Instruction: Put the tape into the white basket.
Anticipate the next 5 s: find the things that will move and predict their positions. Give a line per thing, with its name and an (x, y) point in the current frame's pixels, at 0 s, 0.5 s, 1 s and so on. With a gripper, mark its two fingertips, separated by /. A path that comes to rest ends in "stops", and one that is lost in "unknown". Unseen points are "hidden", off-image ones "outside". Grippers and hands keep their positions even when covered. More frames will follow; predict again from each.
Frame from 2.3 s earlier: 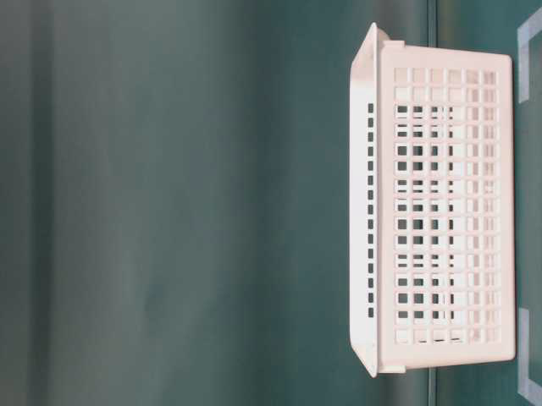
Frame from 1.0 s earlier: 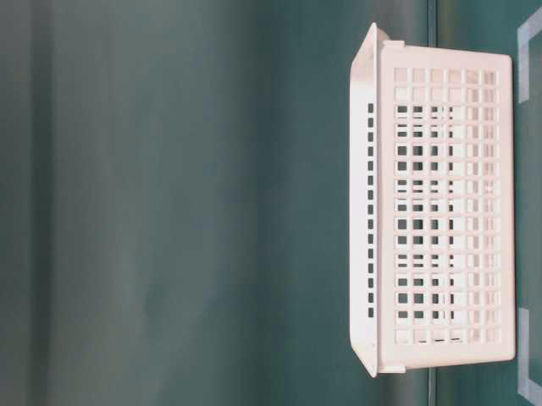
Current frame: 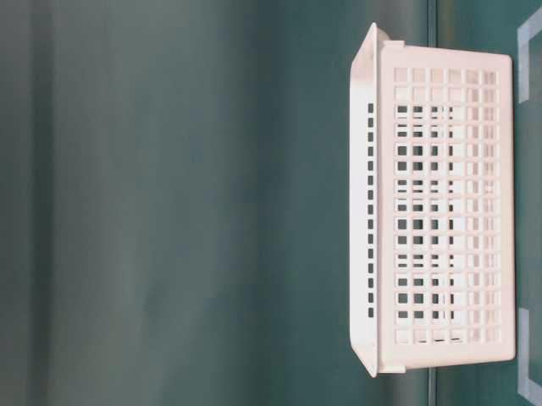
teal tape roll: hidden hidden hidden hidden hidden (426, 20) (372, 63) (336, 92) (321, 106) (324, 119) (335, 128)
black robot gripper: outside outside outside outside outside outside (392, 47)/(368, 77) (353, 84)/(336, 97) (333, 105)/(324, 107) (336, 122)/(330, 120) (347, 131)/(341, 129)

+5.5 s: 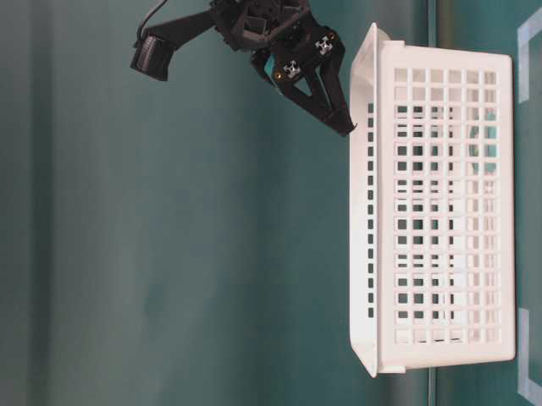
black robot gripper: (349, 132)/(340, 129) (326, 127)/(305, 119) (345, 83)/(317, 98) (357, 56)/(324, 85) outside outside outside outside outside outside outside

